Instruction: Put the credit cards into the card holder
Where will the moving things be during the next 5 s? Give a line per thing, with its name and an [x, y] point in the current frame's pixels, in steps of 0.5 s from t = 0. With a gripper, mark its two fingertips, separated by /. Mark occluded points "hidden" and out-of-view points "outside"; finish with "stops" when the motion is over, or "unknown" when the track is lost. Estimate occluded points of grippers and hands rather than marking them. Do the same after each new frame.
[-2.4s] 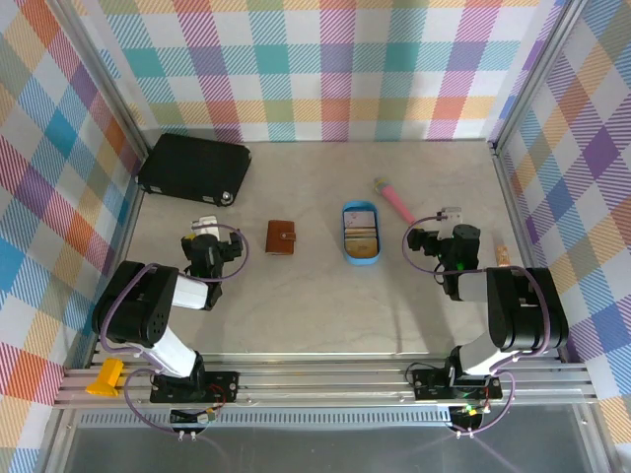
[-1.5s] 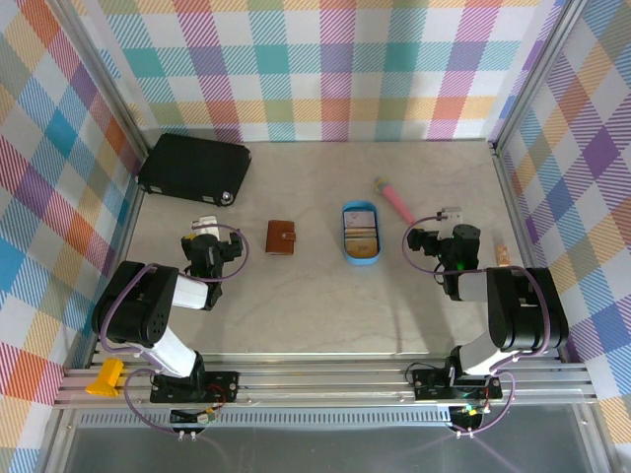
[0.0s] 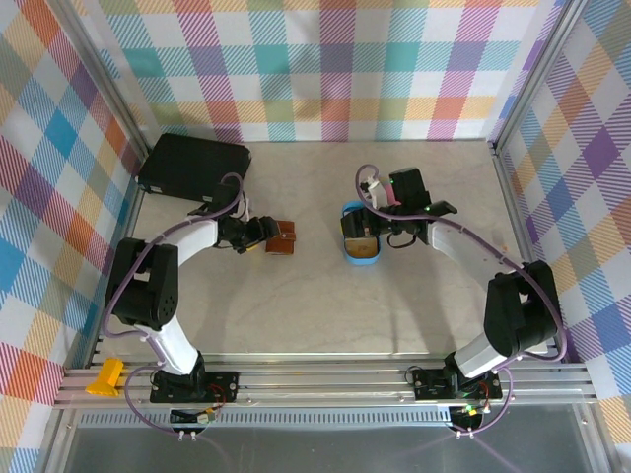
brown leather card holder: [281, 237] [281, 237] [281, 235] [286, 216] [302, 180] [317, 186] [320, 187] [316, 183] [311, 184] [306, 188] [299, 194]
robot's left gripper: [258, 243]/[276, 235] [263, 244]/[275, 239] [269, 243]/[274, 241] [270, 215]/[271, 215] [289, 186]/[289, 186] [301, 192]/[301, 192] [304, 192]/[306, 194] [282, 157]/[287, 165] [295, 161]/[290, 166] [303, 179]/[302, 180] [292, 185]/[293, 186]
robot's right gripper: [341, 228]/[356, 223] [339, 229]/[354, 224] [340, 231]/[356, 226] [342, 224]/[358, 218] [333, 217]/[340, 208] [331, 215]/[333, 210] [334, 215]/[334, 215] [333, 213]/[333, 212] [323, 211]/[323, 211] [322, 213]/[326, 204] [327, 198]/[342, 188]

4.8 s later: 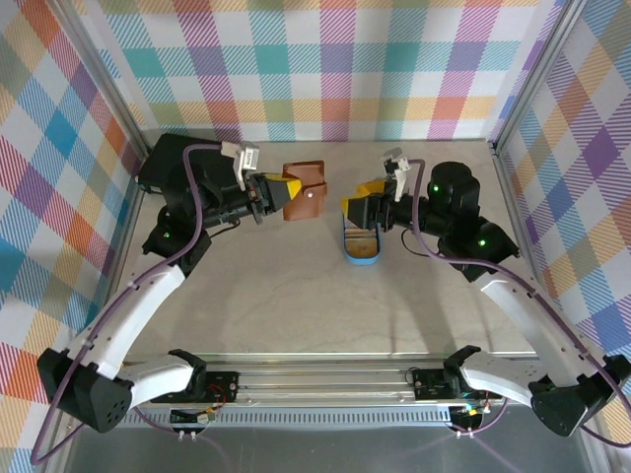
brown leather card holder: [305, 190] [293, 198] [293, 200] [294, 201] [294, 203] [295, 204] [296, 203] [298, 203] [302, 207] [306, 209] [307, 211]
robot's left gripper: [298, 181]/[298, 182] [289, 190]/[290, 190] [290, 192]/[291, 193] [290, 193]/[291, 193] [291, 195]/[292, 196] [292, 196]/[293, 197] [294, 196]/[295, 196] [297, 195]/[298, 196] [300, 199]/[301, 200] [303, 201]/[304, 201] [305, 201]/[306, 202]
robot's right gripper: [342, 201]/[356, 189] [310, 206]/[324, 199] [297, 201]/[310, 196] [293, 202]/[307, 196] [299, 200]/[300, 200] [305, 205]/[307, 204] [297, 211]/[314, 203] [308, 204]/[311, 202] [332, 199]/[333, 199] [339, 207]/[354, 204] [333, 205]/[340, 203]

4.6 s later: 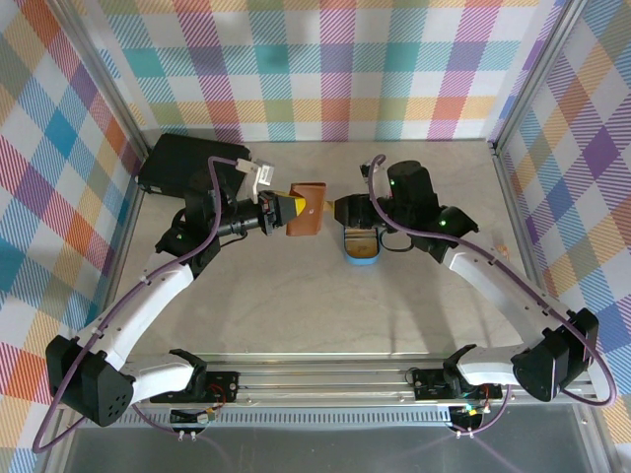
brown leather card holder: [307, 209] [307, 211] [312, 210] [317, 205] [316, 198] [311, 191] [306, 192] [302, 217] [307, 221] [318, 215] [329, 209]
robot's left gripper: [303, 201]/[304, 202] [305, 202]/[306, 202] [299, 196]/[313, 203] [275, 201]/[295, 208] [294, 215]/[307, 219] [303, 212]/[305, 213] [292, 196]/[293, 196] [286, 221]/[287, 222] [290, 227]/[290, 227] [292, 223]/[292, 223] [281, 217]/[305, 228]
robot's right gripper: [336, 207]/[350, 204] [335, 204]/[337, 204] [338, 191]/[339, 191] [344, 181]/[344, 181] [343, 178]/[343, 178] [340, 175]/[340, 175] [344, 198]/[360, 190] [326, 242]/[341, 210] [310, 223]/[326, 202] [315, 215]/[324, 207] [330, 208]/[331, 208]

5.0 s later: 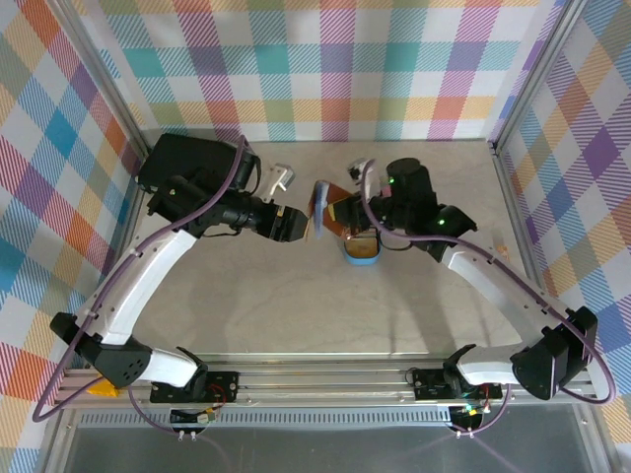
brown leather card holder: [329, 209] [326, 215] [324, 217] [316, 234] [309, 248] [313, 247] [316, 245] [317, 243] stops
robot's left gripper: [281, 217]/[305, 228] [292, 215]/[315, 232] [293, 212]/[310, 223] [292, 218]/[293, 219] [293, 256]/[294, 256] [298, 249]/[299, 249] [301, 250]/[302, 250] [304, 248]/[304, 248] [307, 245]/[307, 245] stops
robot's right gripper: [330, 208]/[332, 207] [325, 214]/[326, 214] [324, 217]/[324, 217] [325, 220]/[327, 219] [334, 237]/[347, 235] [339, 240]/[348, 238] [339, 244]/[342, 243] stops

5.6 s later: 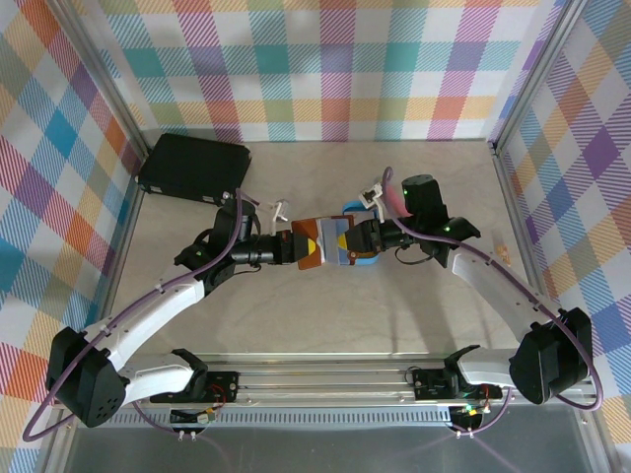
brown leather card holder: [323, 241] [323, 243] [323, 266] [316, 273] [309, 281] [306, 284] stops
robot's left gripper: [314, 246]/[314, 246] [314, 245]/[321, 245] [262, 244]/[280, 240] [278, 268]/[284, 264] [303, 271]/[303, 271] [297, 283]/[297, 283] [296, 291]/[296, 291] [296, 289]/[296, 289] [296, 289]/[297, 289] [295, 293]/[295, 293] [295, 286]/[297, 285]
robot's right gripper: [337, 243]/[341, 241] [335, 246]/[336, 246] [333, 267]/[335, 266] [331, 272]/[334, 272] [321, 281]/[324, 281] [316, 281]/[318, 282] [316, 287]/[318, 287] [327, 287]/[340, 287] [336, 293]/[344, 292] [336, 294]/[344, 292] [325, 289]/[338, 285]

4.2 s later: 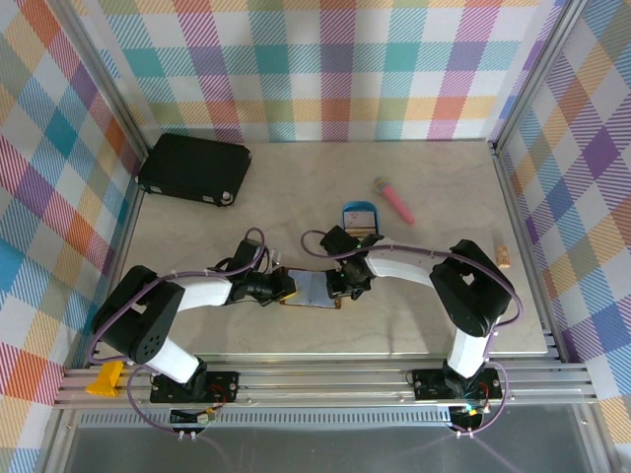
robot's left gripper: [296, 291]/[296, 291] [294, 293]/[295, 292] [295, 286]/[297, 285] [299, 282]/[301, 281] [306, 280]/[308, 279] [303, 276]/[305, 275] [298, 275]/[300, 275] [297, 277]/[300, 276] [297, 277]/[299, 276] [292, 276]/[302, 273] [279, 259]/[296, 256]
robot's right gripper: [336, 295]/[343, 293] [332, 294]/[343, 291] [324, 289]/[338, 285] [323, 277]/[339, 273] [336, 258]/[350, 256] [354, 246]/[371, 233] [367, 242]/[376, 224] [367, 243]/[368, 226] [366, 243]/[365, 225] [363, 244]/[360, 225] [362, 250]/[358, 231]

